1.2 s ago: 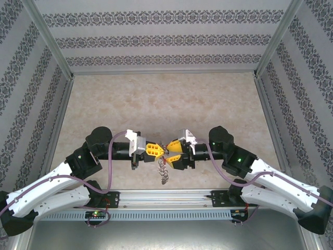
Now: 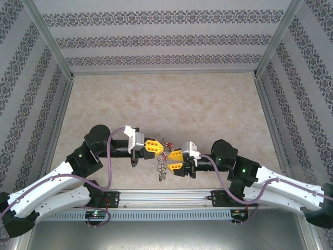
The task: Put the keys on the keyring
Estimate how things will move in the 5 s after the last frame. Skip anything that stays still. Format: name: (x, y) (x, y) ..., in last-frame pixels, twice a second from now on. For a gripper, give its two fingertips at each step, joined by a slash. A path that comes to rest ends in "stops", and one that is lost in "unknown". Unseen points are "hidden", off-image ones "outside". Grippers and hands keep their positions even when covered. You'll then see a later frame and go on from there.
metal keyring disc with keys: (163, 159) (161, 160) (162, 161) (161, 161) (162, 161) (164, 160) (156, 148) (157, 137) (148, 135) (146, 137) (152, 138)
robot's left gripper: (163, 149)/(163, 149) (163, 149)/(163, 149) (163, 149)/(163, 149) (163, 149)/(163, 149) (163, 148)/(163, 148) (161, 147)/(161, 147) (150, 141)/(154, 152) (125, 130)/(141, 144) stops
robot's right gripper: (167, 166)/(168, 159) (162, 165)/(163, 157) (161, 165)/(161, 155) (160, 161)/(163, 150) (162, 154)/(162, 153) (167, 150)/(167, 149) (159, 137)/(159, 136) (158, 127)/(159, 126) (150, 131)/(151, 130) (159, 135)/(159, 134) (170, 137)/(170, 137)

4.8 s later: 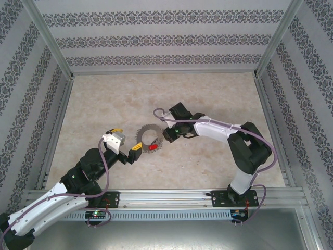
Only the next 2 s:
robot's left gripper: (123, 131)/(141, 143) (124, 131)/(141, 143) (120, 129)/(139, 139) (114, 126)/(134, 130) (99, 120)/(118, 120)
robot's right gripper: (165, 136)/(166, 136) (170, 139)/(173, 138) (180, 138)/(195, 128) (213, 123)/(232, 123) (213, 122)/(232, 121)

